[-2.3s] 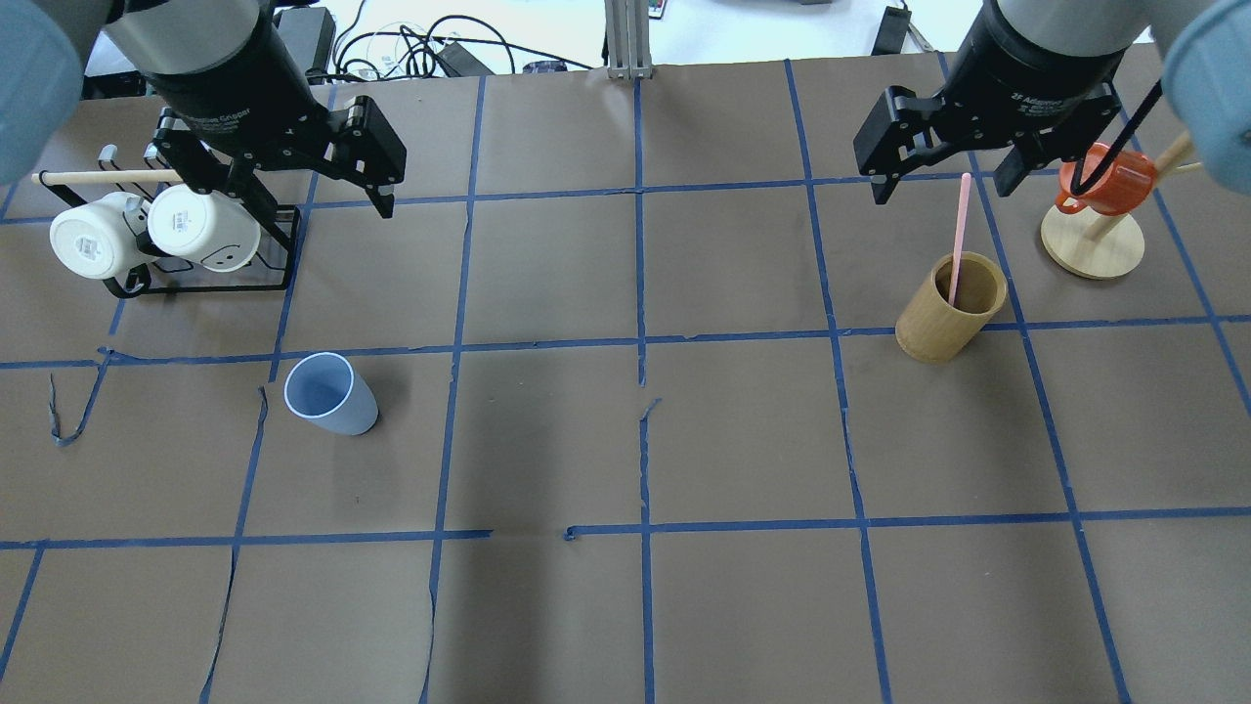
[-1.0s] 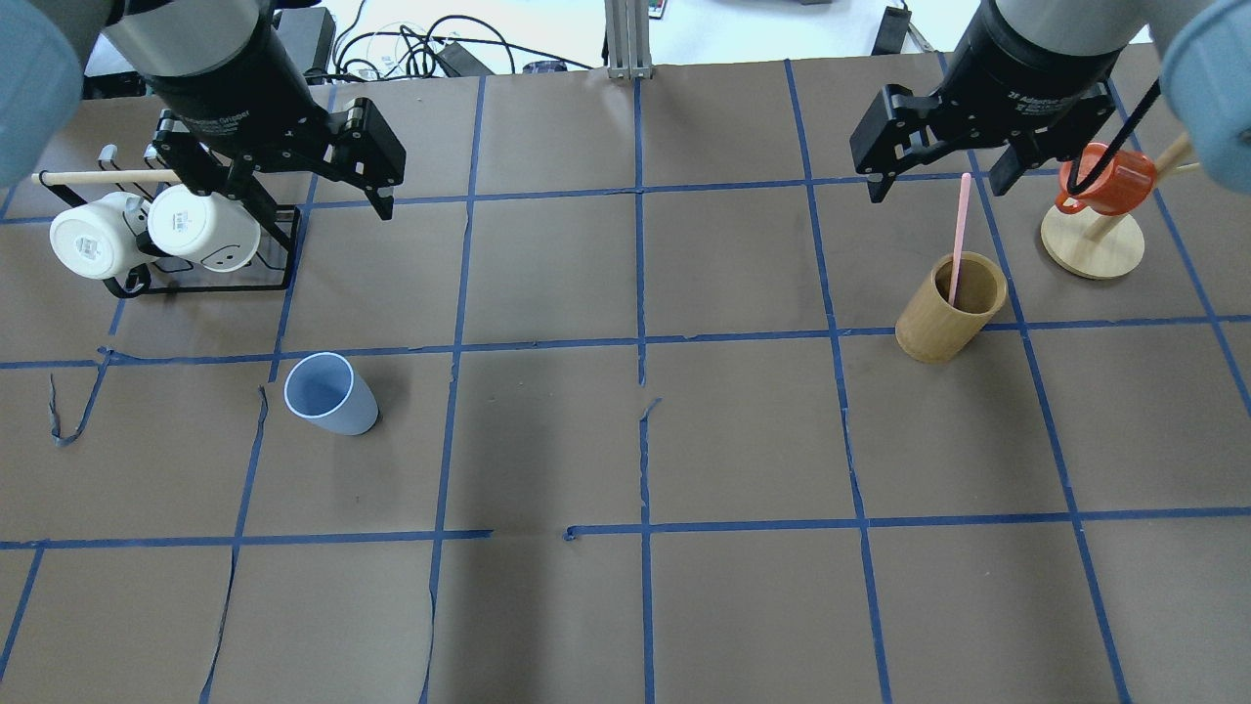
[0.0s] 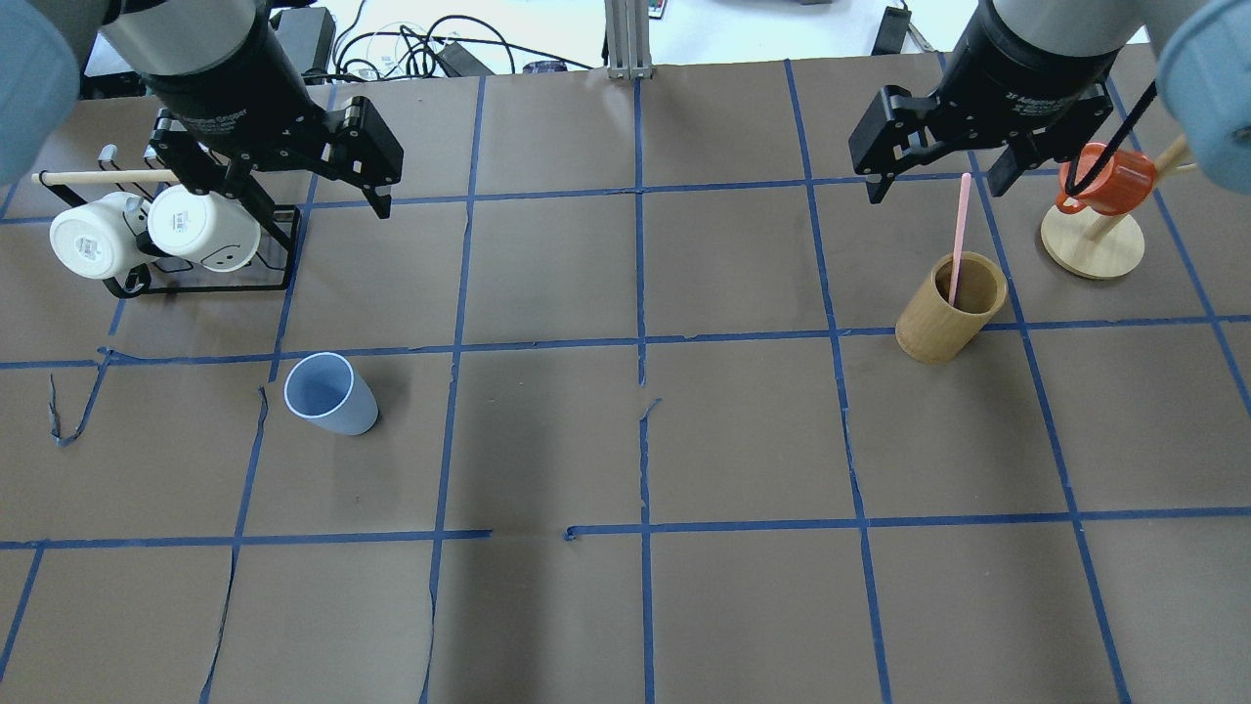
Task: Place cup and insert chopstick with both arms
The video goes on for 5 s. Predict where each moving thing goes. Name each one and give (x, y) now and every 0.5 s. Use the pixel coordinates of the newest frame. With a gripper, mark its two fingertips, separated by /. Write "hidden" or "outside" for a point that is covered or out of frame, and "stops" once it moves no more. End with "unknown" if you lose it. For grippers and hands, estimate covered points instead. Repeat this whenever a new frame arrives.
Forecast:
light blue cup: (330, 393) (330, 393) (330, 393) (330, 393) (333, 395) (360, 372) (409, 319) (488, 286) (576, 260) (627, 251) (644, 251)
robot's left gripper: (275, 216)/(382, 209) (287, 244)/(384, 236) (325, 330)/(404, 321) (321, 385)/(394, 373) (348, 391)/(376, 387) (357, 364)/(360, 363) (414, 299)/(417, 298) (536, 243)/(539, 242) (625, 227)/(628, 226) (649, 235)/(652, 234) (610, 216)/(663, 202)
robot's right gripper: (878, 191)/(988, 186) (878, 191)/(988, 186) (878, 191)/(988, 186) (878, 192)/(988, 186) (878, 192)/(988, 186) (877, 191)/(987, 186) (877, 192)/(987, 186) (877, 192)/(987, 187) (878, 192)/(988, 186) (890, 169)/(1003, 164) (917, 134)/(1023, 133)

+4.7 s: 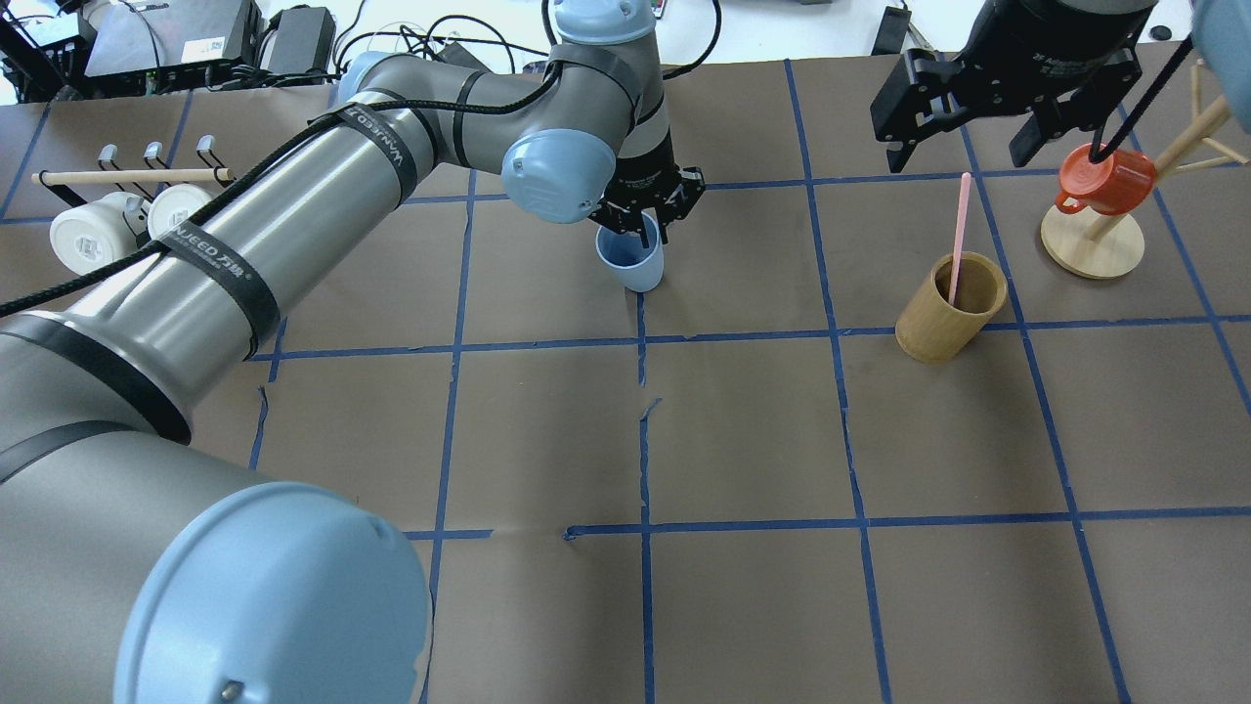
pink chopstick: (958, 250) (958, 250) (958, 250) (958, 250) (958, 250) (958, 253) (956, 257) (965, 242) (919, 161) (819, 114) (691, 121)
robot's left gripper: (644, 235)/(656, 232) (583, 202)/(653, 184) (477, 219)/(570, 211) (385, 269)/(483, 269) (315, 235)/(413, 237) (306, 238)/(404, 238) (302, 237)/(401, 237) (298, 239)/(398, 239) stops
robot's right gripper: (900, 159)/(1011, 155) (922, 124)/(1023, 122) (916, 128)/(1004, 120) (915, 181)/(994, 166) (927, 212)/(1000, 198) (942, 221)/(980, 214) (958, 214)/(965, 213) (971, 180)/(979, 178) (936, 82)/(945, 81) (755, 25)/(764, 24) (673, 69)/(681, 67)

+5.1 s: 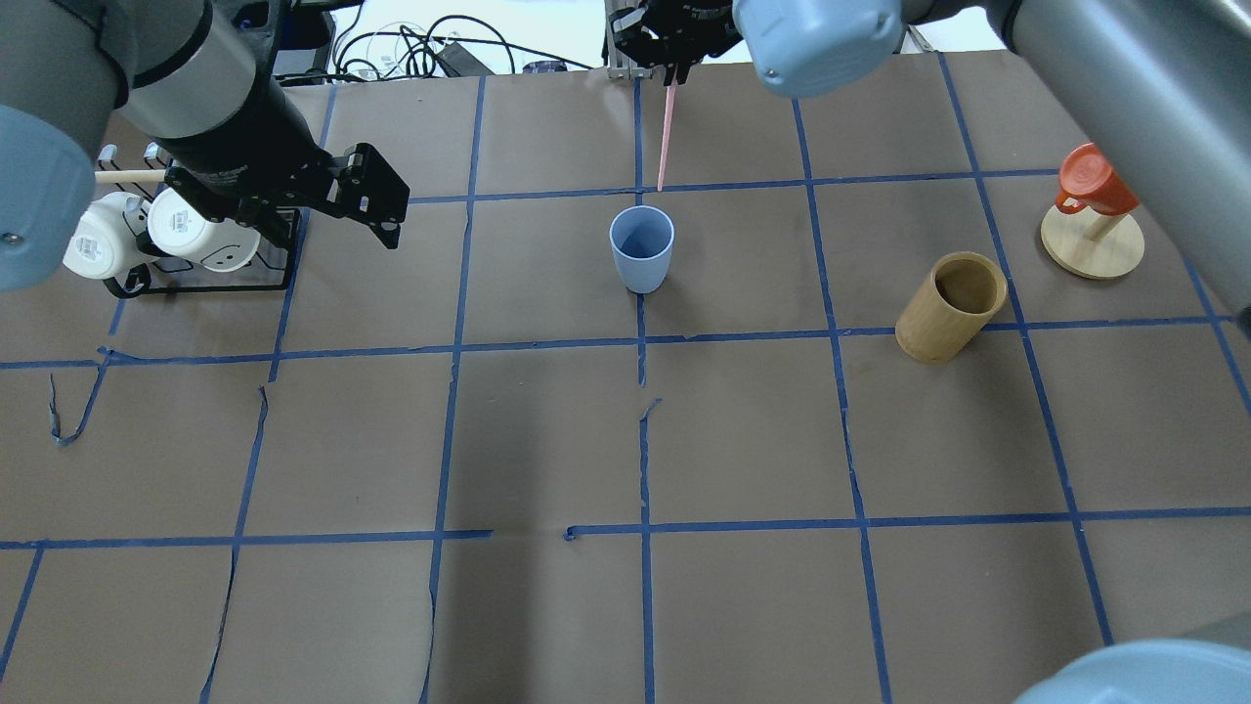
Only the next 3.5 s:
pink chopstick: (667, 123) (651, 168) (649, 205) stops
robot's right gripper: (669, 80)/(677, 79) (648, 122)/(656, 121) (650, 161)/(658, 160) (641, 151)/(668, 147) (702, 75)/(783, 70) (836, 82)/(920, 74) (873, 145)/(981, 131) (883, 157)/(992, 142)

